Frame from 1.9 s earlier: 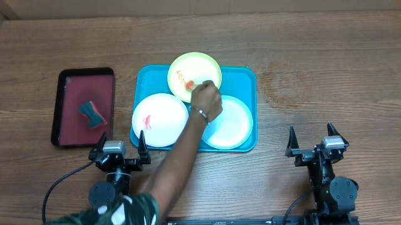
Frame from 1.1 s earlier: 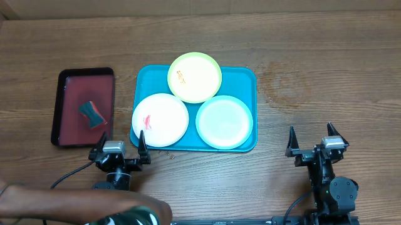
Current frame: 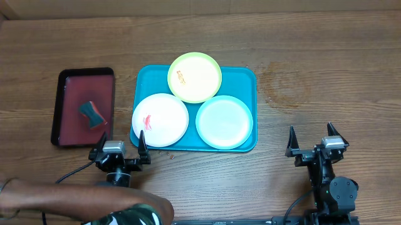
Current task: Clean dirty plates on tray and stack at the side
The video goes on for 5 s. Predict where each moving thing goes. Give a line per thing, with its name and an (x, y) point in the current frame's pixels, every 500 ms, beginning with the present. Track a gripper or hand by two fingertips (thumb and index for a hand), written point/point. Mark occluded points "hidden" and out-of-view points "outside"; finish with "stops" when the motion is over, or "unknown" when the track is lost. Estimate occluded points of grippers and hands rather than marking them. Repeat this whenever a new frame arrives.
red-tipped white spoon: hidden (11, 88) (84, 104) (157, 120) (215, 133) (218, 138) (219, 144) (216, 141) (221, 145) (215, 140) (207, 116)
human hand: outside (19, 95)/(24, 82) (88, 110)/(93, 99) (158, 125)/(161, 116) (214, 139)/(217, 132) (218, 149)/(222, 141) (221, 158)/(224, 150) (217, 156)/(221, 148) (223, 162)/(226, 153) (216, 158)/(220, 149) (207, 142)/(213, 131)

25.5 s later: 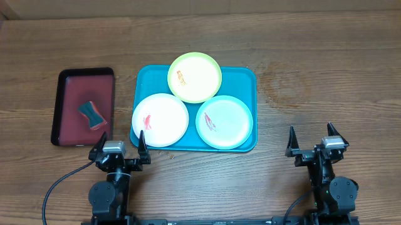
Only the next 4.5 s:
robot's left gripper: (106, 133)/(140, 132) (106, 130)/(140, 129) (106, 123)/(141, 126) (80, 117)/(120, 111) (92, 71)/(130, 70) (73, 85)/(109, 75) (51, 90)/(83, 71) (51, 96)/(79, 77) (70, 105)/(91, 90) (81, 118)/(101, 103)

